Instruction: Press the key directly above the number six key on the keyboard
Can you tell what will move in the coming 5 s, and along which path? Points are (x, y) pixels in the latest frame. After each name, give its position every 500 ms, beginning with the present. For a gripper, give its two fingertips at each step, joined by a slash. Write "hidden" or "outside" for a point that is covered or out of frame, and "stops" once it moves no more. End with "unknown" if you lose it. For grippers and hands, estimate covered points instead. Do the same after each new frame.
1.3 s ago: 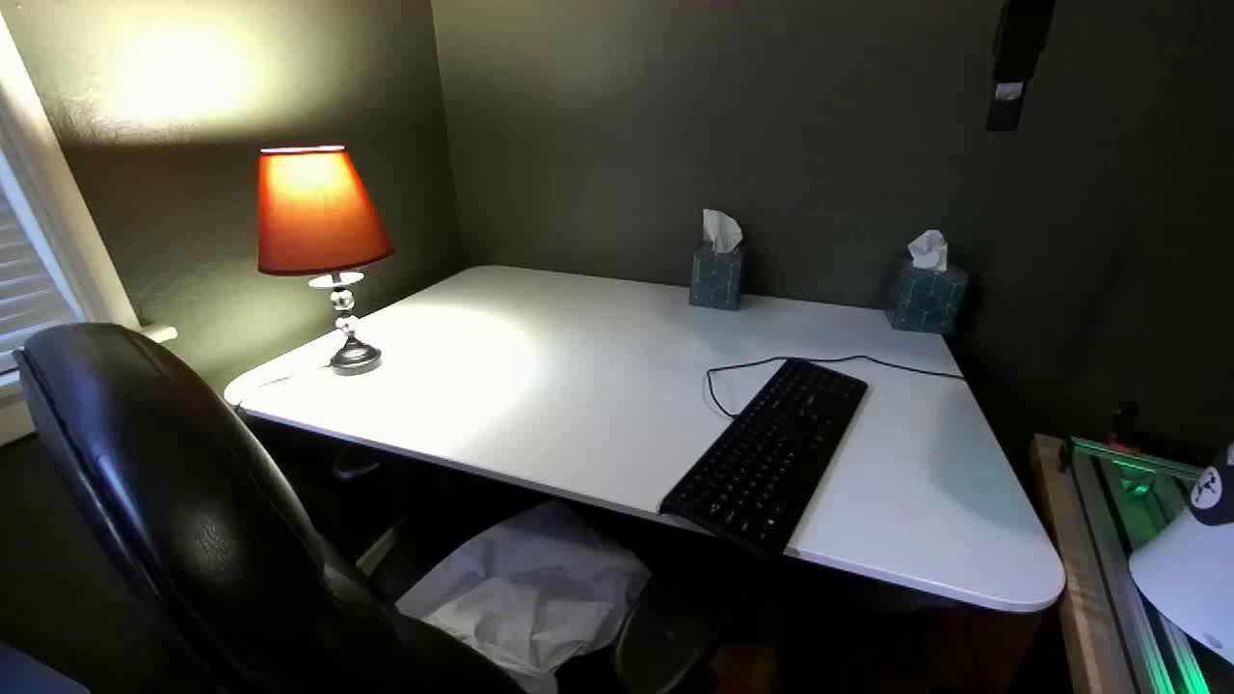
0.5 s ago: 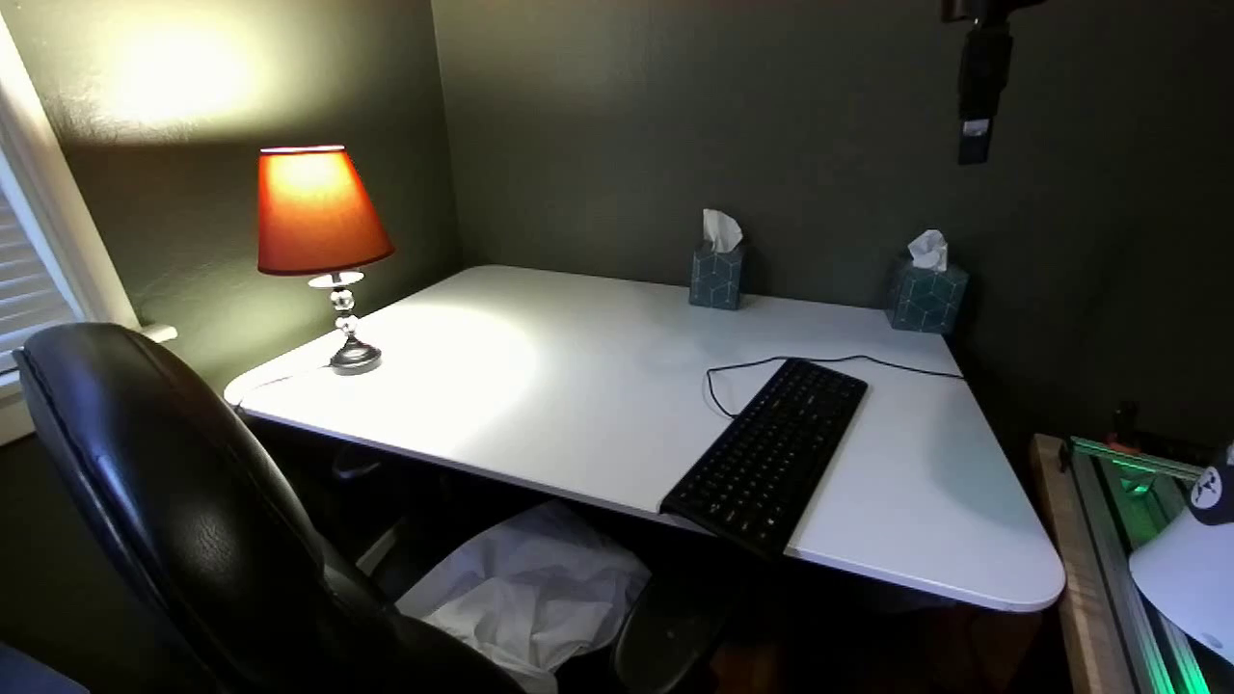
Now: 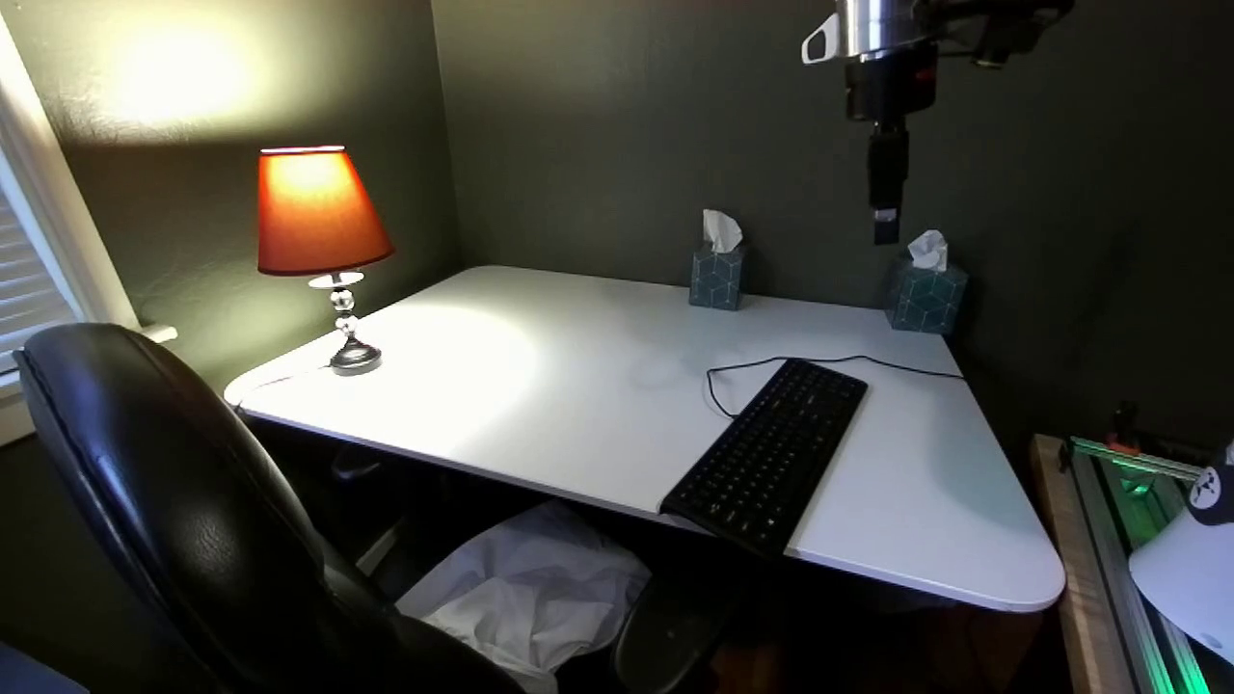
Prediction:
gripper: (889, 216)/(887, 241) (859, 278)/(861, 308) (829, 326)/(822, 353) (827, 330)/(818, 357) (804, 346)/(790, 374) (787, 372)/(774, 395) (771, 397)/(768, 402) (756, 412)/(756, 412) (752, 420)/(752, 421) (751, 428)/(751, 428) (742, 434)/(741, 434)

